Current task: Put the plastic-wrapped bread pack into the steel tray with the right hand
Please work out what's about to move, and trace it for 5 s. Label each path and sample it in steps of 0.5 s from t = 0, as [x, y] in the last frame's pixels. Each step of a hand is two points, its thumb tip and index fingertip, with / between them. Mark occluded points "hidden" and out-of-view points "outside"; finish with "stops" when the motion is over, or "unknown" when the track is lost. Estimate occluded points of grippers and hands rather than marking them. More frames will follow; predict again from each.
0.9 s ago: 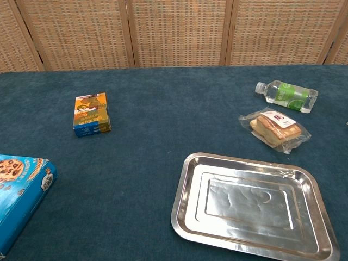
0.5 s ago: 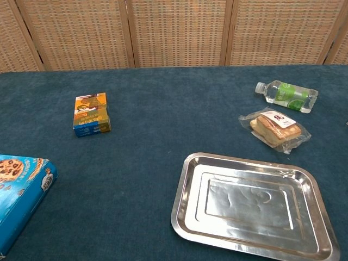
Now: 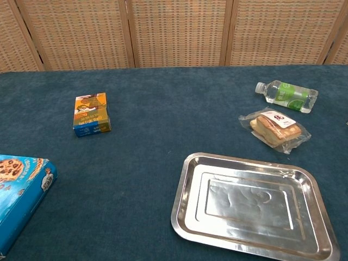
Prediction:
plastic-wrapped bread pack: [275, 130] [275, 130] [275, 130] [275, 130] [275, 130] [275, 130] [275, 130] [275, 130] [275, 131] [276, 130] [290, 135]
right robot hand: outside outside outside [347, 155]/[308, 99] [329, 157]/[281, 105] [307, 151]/[260, 105] [289, 148]/[248, 108] [283, 146]/[241, 110] [282, 146]/[241, 112] [284, 145]/[247, 119] [286, 144]/[262, 127]

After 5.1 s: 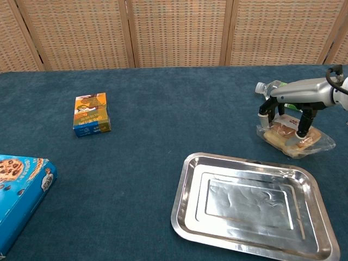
plastic-wrapped bread pack: [294, 136] [292, 131] [290, 120] [282, 127] [270, 147] [269, 162] [268, 182] [262, 211] stops
right robot hand: [286, 144]/[265, 128] [284, 138]/[263, 122] [283, 127]/[260, 109] [278, 130]/[253, 109] [269, 148]/[243, 123] [268, 164]/[241, 137] [270, 177]/[235, 142] [279, 165]/[223, 109] [305, 90]/[253, 51] [328, 5]/[283, 0] outside

